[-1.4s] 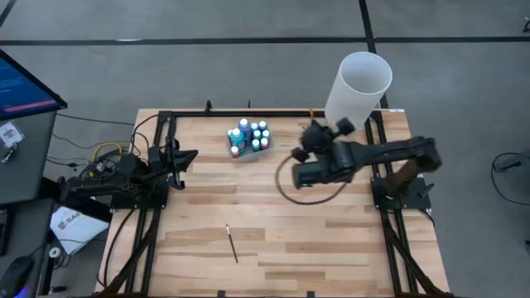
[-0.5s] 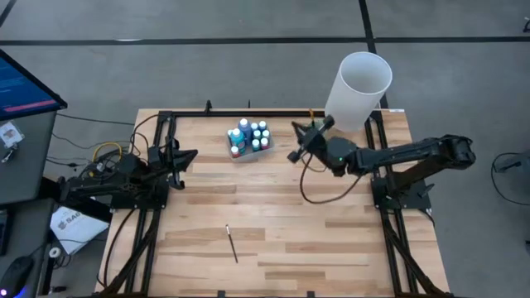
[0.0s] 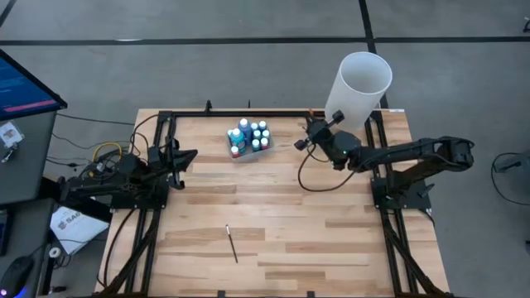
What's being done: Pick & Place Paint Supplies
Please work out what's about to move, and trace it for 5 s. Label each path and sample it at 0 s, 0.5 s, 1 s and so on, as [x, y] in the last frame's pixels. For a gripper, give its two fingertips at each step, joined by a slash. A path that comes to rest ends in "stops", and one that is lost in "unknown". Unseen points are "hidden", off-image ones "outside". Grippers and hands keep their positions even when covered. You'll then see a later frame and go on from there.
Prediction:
robot's right gripper: [304, 113]/[304, 113] [310, 113]/[310, 113] [308, 116]/[309, 115] [302, 120]/[309, 116] [255, 168]/[262, 161] [217, 213]/[224, 204] [221, 225]/[228, 217] [224, 232]/[231, 224] [234, 226]/[234, 226] [245, 199]/[245, 199] [279, 157]/[280, 157]

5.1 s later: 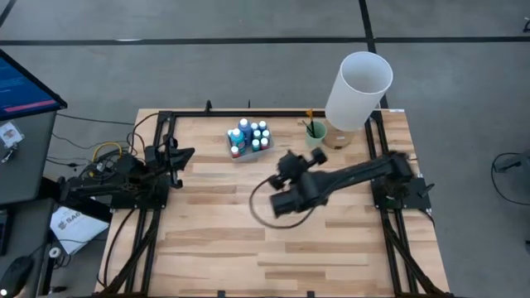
thin black paintbrush with white tip: hidden hidden hidden hidden hidden hidden [318, 176] hidden [267, 179] stops
robot's right gripper: [289, 151]/[289, 151] [311, 144]/[311, 144] [300, 151]/[301, 150] [312, 172]/[309, 162] [313, 183]/[308, 175] [305, 185]/[304, 183] [289, 183]/[289, 183] [283, 149]/[283, 149] [271, 156]/[273, 152] [248, 167]/[252, 159] [253, 171]/[256, 164]

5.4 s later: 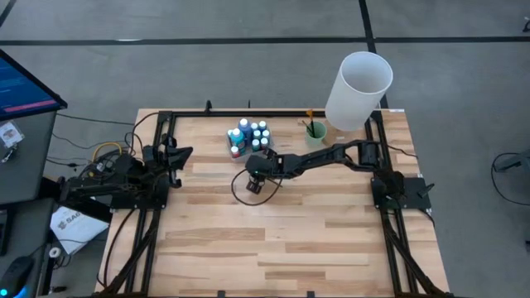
thin black paintbrush with white tip: [268, 177] hidden hidden hidden hidden hidden [309, 130] stops
robot's right gripper: [254, 175]/[255, 174] [254, 165]/[254, 165] [295, 129]/[295, 129] [294, 112]/[294, 112] [291, 114]/[291, 114] [296, 112]/[300, 110] [279, 161]/[280, 155] [320, 154]/[320, 154] [334, 158]/[334, 158] [332, 169]/[332, 169] [331, 170]/[331, 170]

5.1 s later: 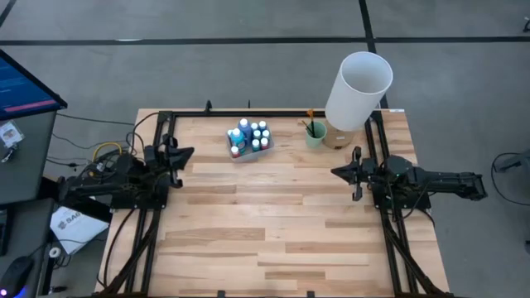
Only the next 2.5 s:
robot's left gripper: [193, 149]/[193, 149] [200, 151]/[200, 152] [207, 155]/[207, 155] [209, 156]/[209, 156] [197, 150]/[197, 150] [190, 147]/[190, 147]

